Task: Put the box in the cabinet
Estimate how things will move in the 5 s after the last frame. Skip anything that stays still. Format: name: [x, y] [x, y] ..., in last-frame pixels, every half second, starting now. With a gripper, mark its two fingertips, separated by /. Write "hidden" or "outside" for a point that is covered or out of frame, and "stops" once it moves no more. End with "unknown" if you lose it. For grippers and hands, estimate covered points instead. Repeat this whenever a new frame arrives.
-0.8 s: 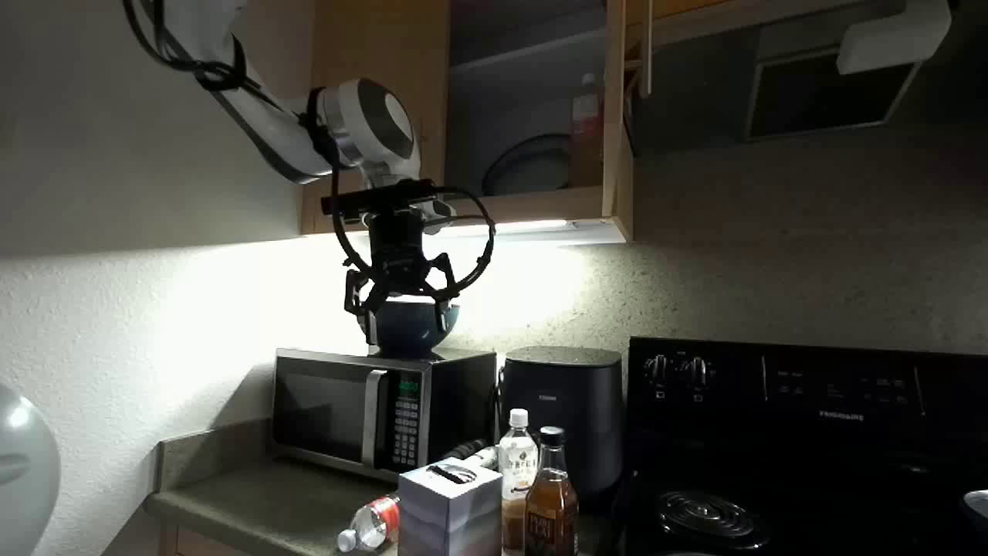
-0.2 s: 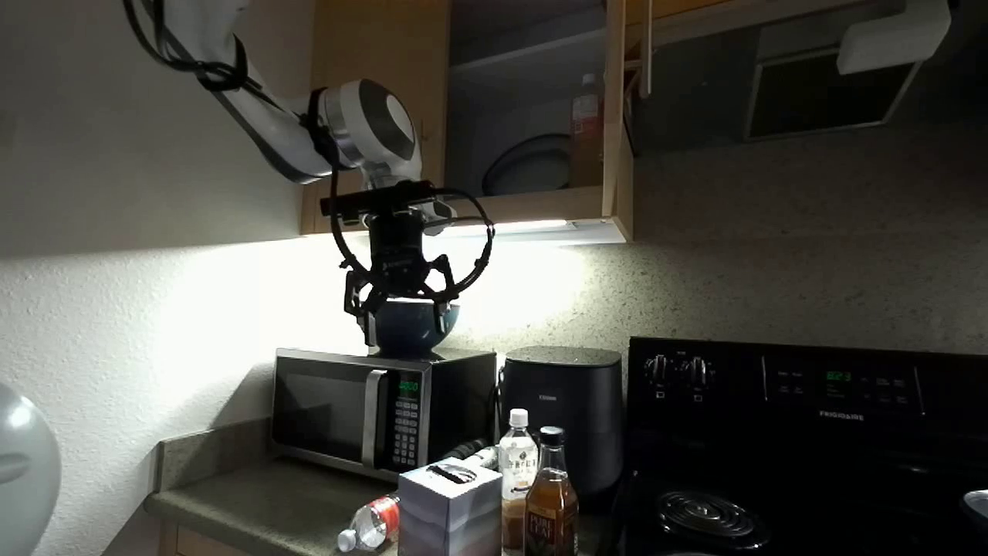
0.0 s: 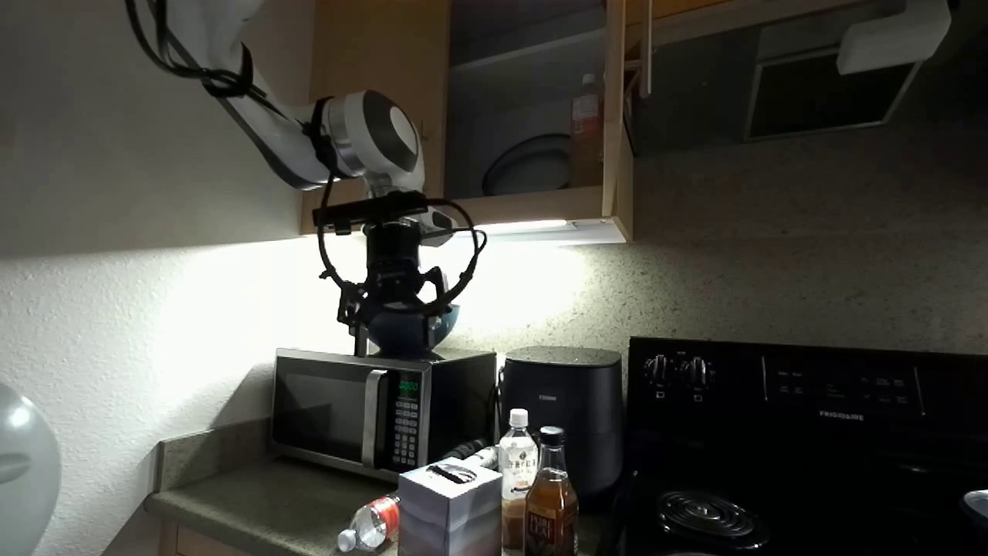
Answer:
gray tissue box: [451, 513] [451, 513] [451, 513] [451, 513] [451, 513] [451, 513] [451, 513] [451, 513] [452, 514] [454, 502] [458, 471]
gripper: [429, 347]/[366, 356] [386, 396]/[334, 399] [385, 400]/[333, 404] [399, 462]/[360, 466] [405, 482]/[371, 486] [445, 480]/[413, 486] [456, 460]/[426, 466] [474, 469]/[448, 473] [484, 490]/[464, 493] [476, 497]/[467, 499] [470, 502]/[470, 502]

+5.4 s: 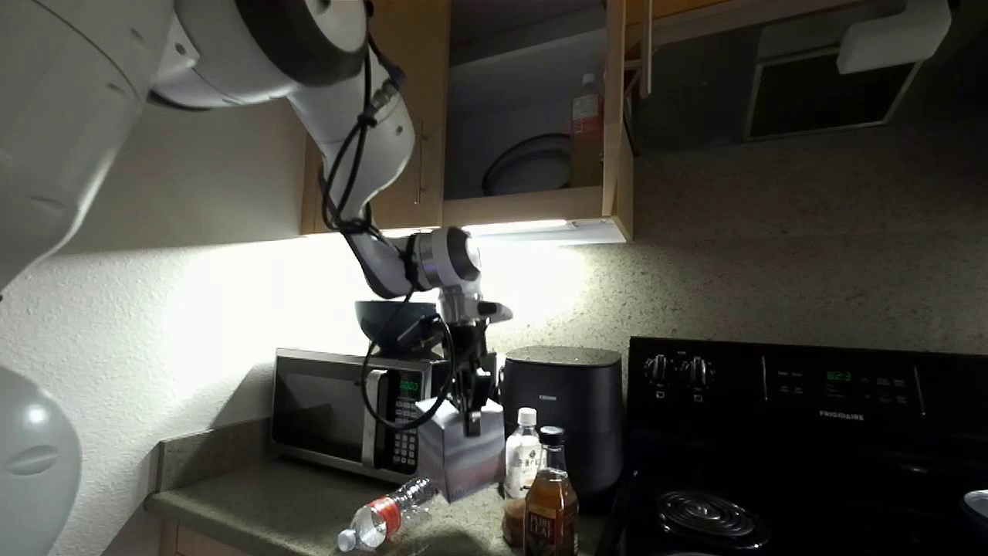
gray tissue box: [462, 446] [464, 373] [468, 309] [470, 292] [494, 240] [497, 188] [515, 143] [529, 130] [531, 162] stops
gripper: [475, 438]/[475, 438] [472, 357]/[472, 357] [476, 300]/[476, 300] [475, 284]/[475, 284] [502, 224]/[502, 224] [516, 160]/[515, 160] [527, 119]/[526, 119] [538, 132]/[537, 131] [535, 190]/[534, 188] [533, 189]/[526, 180] [534, 187]/[521, 170]

